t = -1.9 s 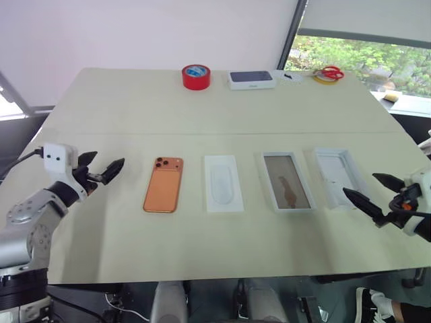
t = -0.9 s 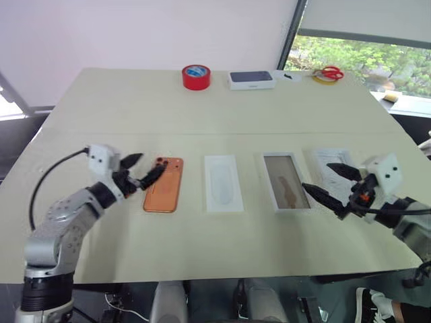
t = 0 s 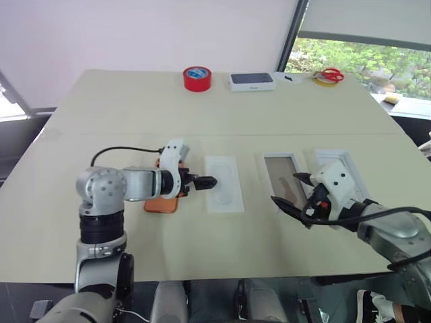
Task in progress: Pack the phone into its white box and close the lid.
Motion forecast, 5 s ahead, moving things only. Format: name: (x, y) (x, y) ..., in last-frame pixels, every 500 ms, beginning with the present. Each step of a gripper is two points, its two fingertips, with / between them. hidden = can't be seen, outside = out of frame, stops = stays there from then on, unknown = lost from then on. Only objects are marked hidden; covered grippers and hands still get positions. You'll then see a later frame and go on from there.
white insert tray: (224, 184) (232, 184) (227, 172) (217, 155) (204, 142) (229, 158) (240, 168) (241, 174) (242, 179) (241, 176) (237, 175)
white box base with brown interior: (287, 182) (287, 182) (287, 182) (283, 185) (248, 182) (241, 180) (241, 180) (241, 180) (241, 180) (241, 178) (237, 177)
left gripper: (217, 181)/(212, 184) (219, 183)/(217, 187) (215, 170)/(214, 172) (205, 155)/(204, 157) (192, 142)/(191, 144) (215, 157)/(214, 159) (217, 166)/(218, 169) (202, 170)/(206, 175) (190, 177)/(195, 184) (189, 181)/(194, 189) (191, 183)/(196, 190)
right gripper: (271, 196)/(293, 174) (276, 212)/(295, 186) (292, 229)/(300, 200) (283, 217)/(286, 208) (249, 212)/(251, 207) (262, 202)/(267, 182) (263, 191)/(269, 172) (253, 176)/(256, 167) (241, 166)/(243, 164) (235, 168)/(237, 166) (228, 175)/(230, 173)

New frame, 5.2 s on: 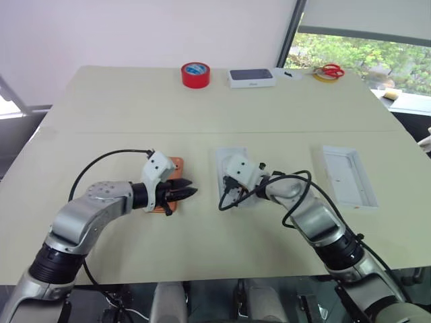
orange phone: (164, 184) (166, 185) (169, 187) (172, 188) (177, 187) (181, 185) (181, 183) (179, 182) (176, 180) (175, 173) (182, 159)
white box lid with orange phone picture: (350, 177) (348, 177) (346, 177) (343, 178) (343, 178) (343, 178) (342, 177) (341, 177) (340, 176) (341, 177) (345, 178)
left gripper: (193, 182)/(198, 190) (187, 183)/(187, 189) (182, 188)/(176, 192) (177, 192)/(164, 195) (179, 189)/(167, 193) (183, 186)/(171, 191) (184, 184)/(173, 188) (182, 183)/(173, 187) (181, 182)/(174, 186) (177, 175)/(173, 178) (183, 163)/(179, 166)
right gripper: (224, 180)/(226, 178) (213, 182)/(215, 179) (199, 185)/(200, 183) (184, 188)/(185, 186) (187, 186)/(188, 184) (191, 183)/(193, 181) (191, 183)/(192, 181) (189, 184)/(190, 182) (187, 184)/(188, 182) (188, 177)/(189, 175) (202, 163)/(203, 161)

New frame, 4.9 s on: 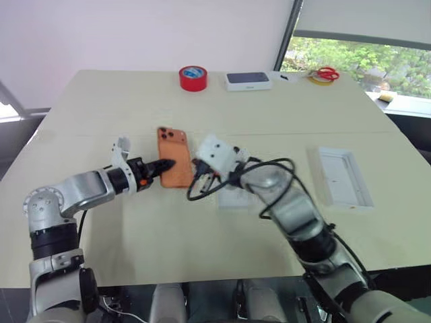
orange phone: (175, 157) (210, 166) (233, 174) (236, 175) (237, 177) (237, 178) (261, 182) (281, 180) (280, 180) (284, 184) (297, 192)
white insert tray: (233, 178) (235, 177) (236, 177) (236, 177) (236, 177) (236, 177) (261, 182) (281, 181) (280, 181) (284, 184) (297, 193)
white box base with brown interior: (233, 179) (236, 179) (237, 179) (237, 179) (237, 179) (237, 179) (261, 184) (281, 182) (279, 182) (284, 186) (297, 194)
white box lid with orange phone picture: (344, 178) (347, 178) (349, 179) (349, 179) (349, 179) (349, 179) (355, 181) stops
left gripper: (176, 161)/(172, 165) (211, 169)/(207, 173) (234, 177)/(230, 180) (249, 172)/(232, 183) (218, 169)/(211, 175) (218, 180)/(216, 183) (245, 191)/(245, 194) (268, 192)/(267, 194) (262, 188)/(261, 191) (265, 185)/(263, 188) (276, 192)/(275, 194)
right gripper: (192, 162)/(193, 160) (242, 168)/(243, 166) (273, 171)/(275, 169) (273, 171)/(274, 169) (274, 173)/(276, 171) (258, 177)/(259, 174) (278, 179)/(279, 177) (299, 188)/(300, 185) (304, 174)/(305, 172) (307, 190)/(308, 187) (318, 198)/(320, 196)

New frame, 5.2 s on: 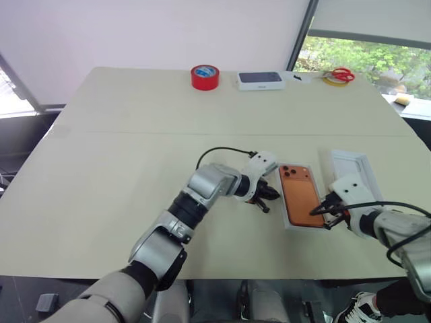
orange phone: (301, 195) (302, 196) (301, 195) (300, 194) (300, 194) (300, 194) (304, 196) (313, 198) (313, 198) (313, 198) hidden
white insert tray: (301, 196) (302, 197) (301, 196) (300, 195) (300, 195) (300, 195) (304, 196) (313, 199) (313, 199) (313, 199) hidden
white box base with brown interior: (301, 197) (302, 198) (301, 197) (300, 196) (300, 196) (300, 196) (304, 198) (312, 200) stops
white box lid with orange phone picture: (356, 182) (356, 182) (354, 178) (313, 167) (270, 164) (264, 173) (288, 177) (302, 182) (301, 188) (301, 189) (314, 195)
left gripper: (279, 194)/(279, 196) (260, 190)/(260, 192) (245, 197)/(245, 199) (231, 181)/(230, 183) (227, 166)/(226, 168) (250, 172)/(249, 174) (279, 180)/(278, 182) (289, 181)/(288, 183) (276, 167)/(275, 169) (278, 184)/(277, 186) (289, 189)/(289, 191)
right gripper: (322, 201)/(323, 199) (329, 184)/(332, 185) (330, 176)/(332, 182) (296, 171)/(298, 175) (258, 170)/(260, 172) (251, 175)/(254, 178) (286, 170)/(290, 174) (325, 167)/(331, 170) (332, 175)/(338, 173) (322, 176)/(324, 173) (331, 186)/(333, 183)

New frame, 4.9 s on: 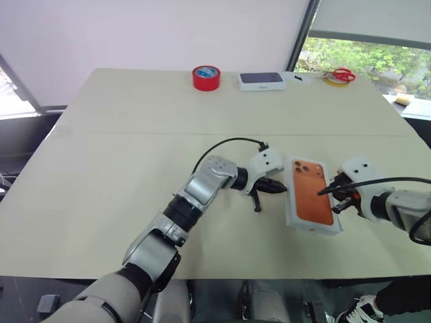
white box lid with orange phone picture: (312, 194) (323, 198) (321, 196) (321, 196) (320, 196) (317, 195) (317, 196) (315, 197) stops
left gripper: (288, 188)/(287, 190) (302, 196)/(300, 198) (298, 194)/(297, 196) (291, 192)/(291, 194) (292, 191)/(291, 193) (290, 192)/(290, 194) (292, 194)/(291, 196) (296, 195)/(295, 197) (301, 196)/(299, 198) (277, 164)/(277, 166) (199, 131)/(200, 133)
right gripper: (330, 185)/(332, 182) (338, 189)/(340, 186) (330, 185)/(332, 182) (335, 190)/(337, 187) (337, 195)/(339, 192) (335, 193)/(337, 190) (338, 201)/(340, 199) (333, 209)/(335, 206) (327, 216)/(329, 214) (320, 174)/(322, 172) (294, 144)/(296, 142)

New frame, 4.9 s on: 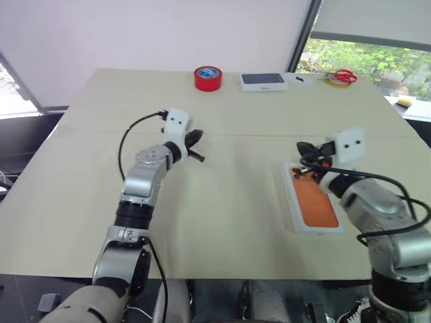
white box base with brown interior: (312, 201) (312, 201) (312, 201) (312, 201) (312, 201) (312, 201) (310, 202) (306, 203) (300, 205) stops
white box lid with orange phone picture: (312, 199) (312, 199) (312, 199) (312, 199) (312, 199) (312, 199) (310, 200) (306, 201) (300, 203) stops
left gripper: (201, 131)/(203, 133) (188, 131)/(189, 133) (193, 136)/(194, 137) (197, 138)/(198, 139) (200, 138)/(202, 140) (202, 144)/(203, 145) (203, 140)/(205, 142) (205, 138)/(207, 139) stops
right gripper: (296, 144)/(298, 142) (287, 145)/(289, 143) (285, 142)/(287, 140) (284, 143)/(286, 141) (284, 144)/(286, 142) (287, 150)/(289, 148) (293, 149)/(295, 147) (296, 147)/(298, 145) (296, 146)/(298, 144) (293, 147)/(295, 145) (291, 147)/(293, 145)

